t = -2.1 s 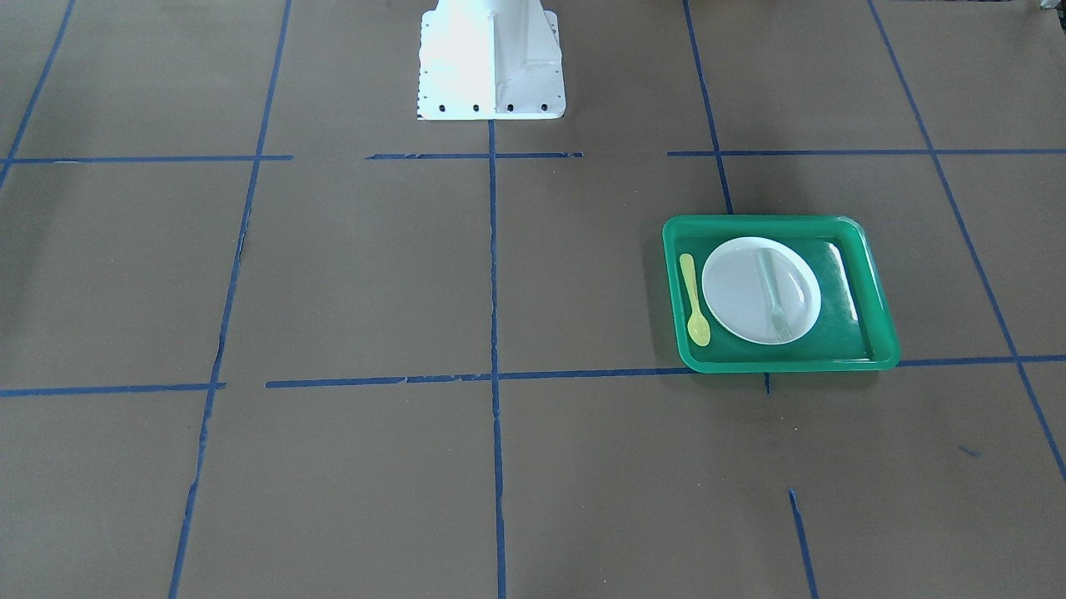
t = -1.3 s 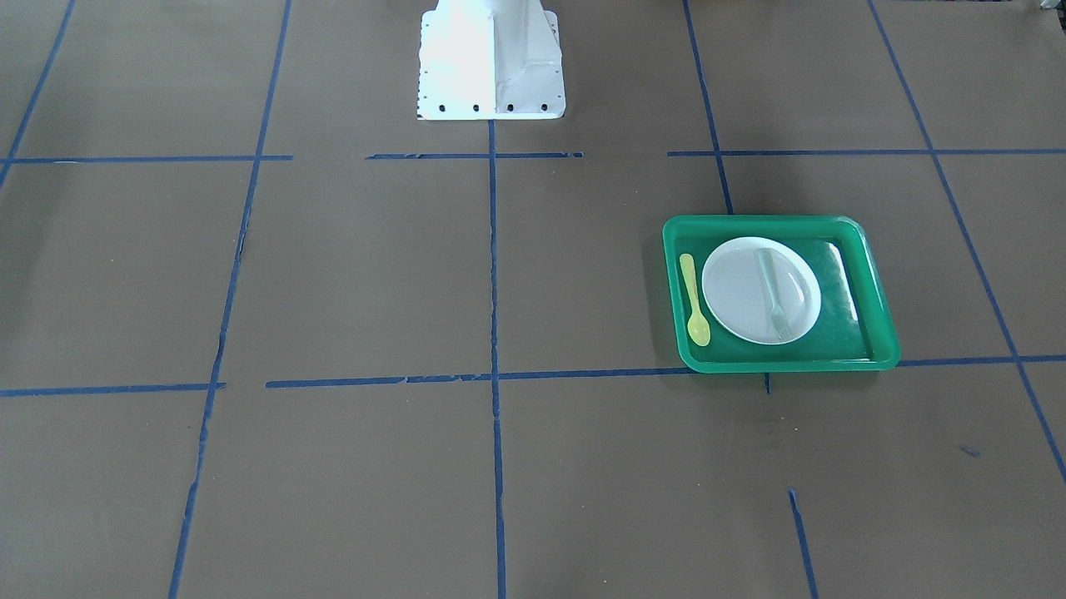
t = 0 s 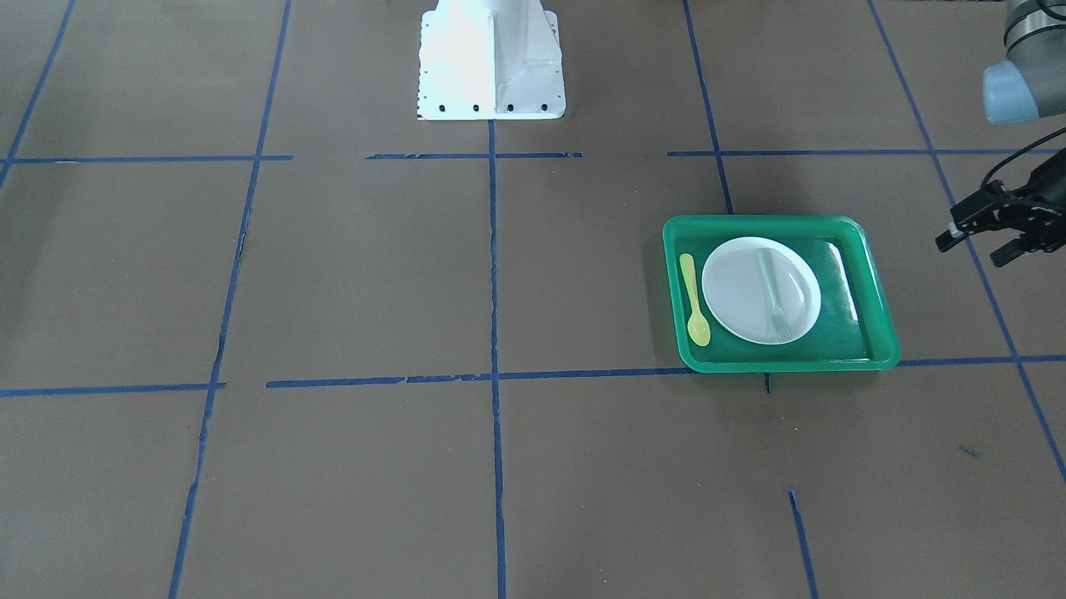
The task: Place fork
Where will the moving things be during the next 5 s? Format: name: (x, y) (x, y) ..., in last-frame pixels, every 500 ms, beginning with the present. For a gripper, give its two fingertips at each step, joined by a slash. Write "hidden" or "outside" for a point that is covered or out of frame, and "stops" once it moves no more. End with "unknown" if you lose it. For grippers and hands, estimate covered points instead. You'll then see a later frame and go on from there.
robot's left gripper: (989, 265)/(939, 249) (886, 294)/(834, 288) (833, 303)/(780, 298) (792, 301)/(742, 298) (796, 303)/(749, 301) (793, 304)/(753, 303) (791, 305)/(756, 304) (790, 306)/(758, 305) (788, 306)/(759, 305) stops

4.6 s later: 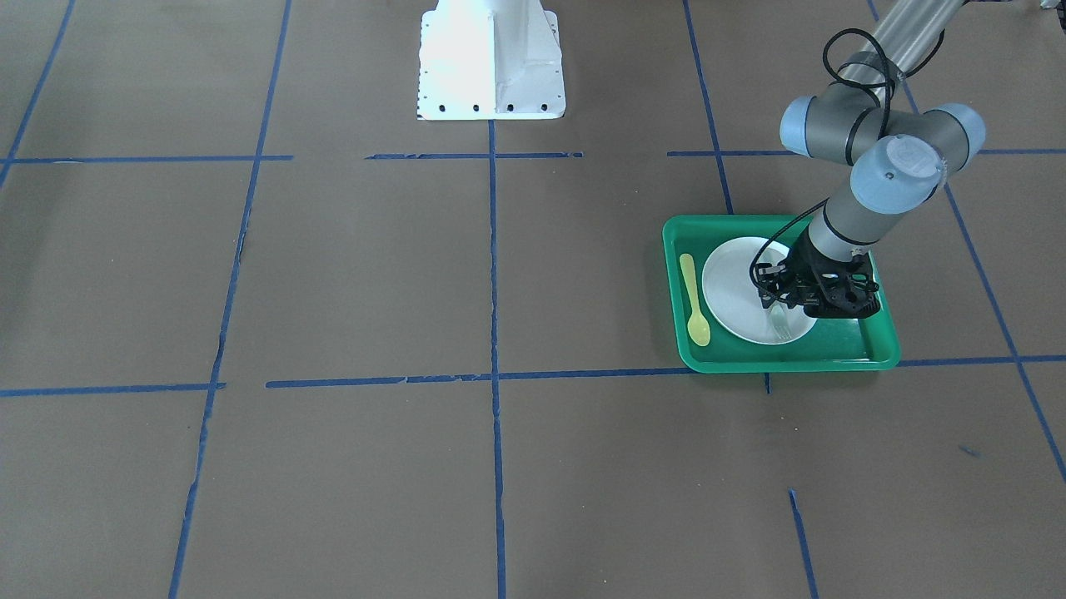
pale green plastic fork: (773, 291) (774, 290) (775, 289) (790, 287) (818, 286) (839, 286) (842, 289) stops
robot's left gripper: (785, 307)/(762, 306) (781, 306)/(765, 306) (779, 305)/(768, 305) (777, 303)/(768, 302) (803, 297)/(795, 298) (846, 292)/(837, 293) (850, 300)/(841, 301) (849, 306)/(841, 307) (851, 305)/(837, 307) (852, 302)/(837, 303) (909, 307)/(885, 309)

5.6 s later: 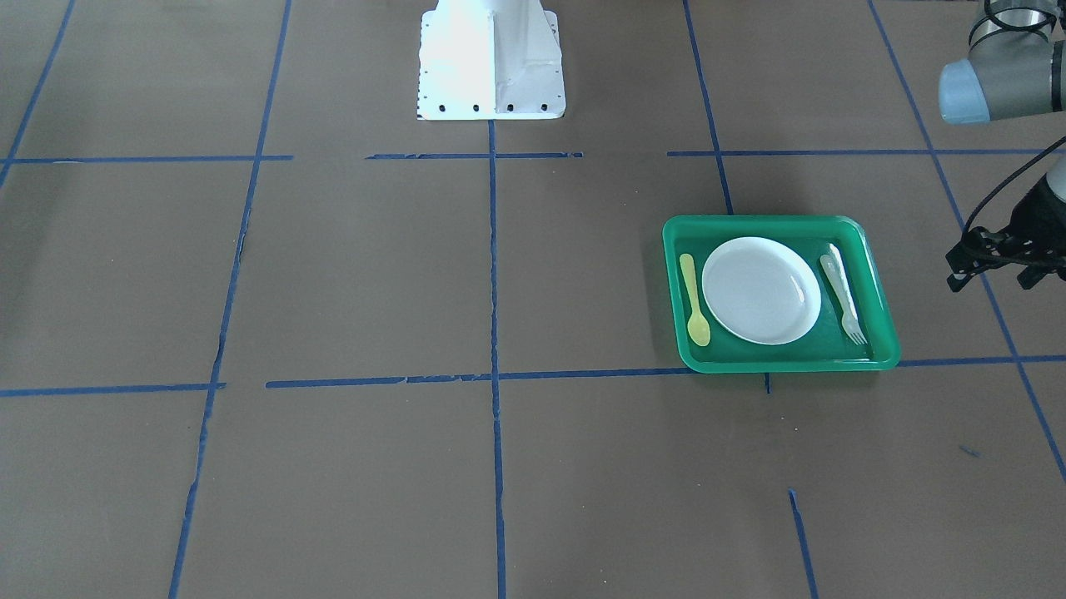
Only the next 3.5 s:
robot's left gripper: (1014, 288)/(951, 289) outside/(1058, 269) outside outside outside stops

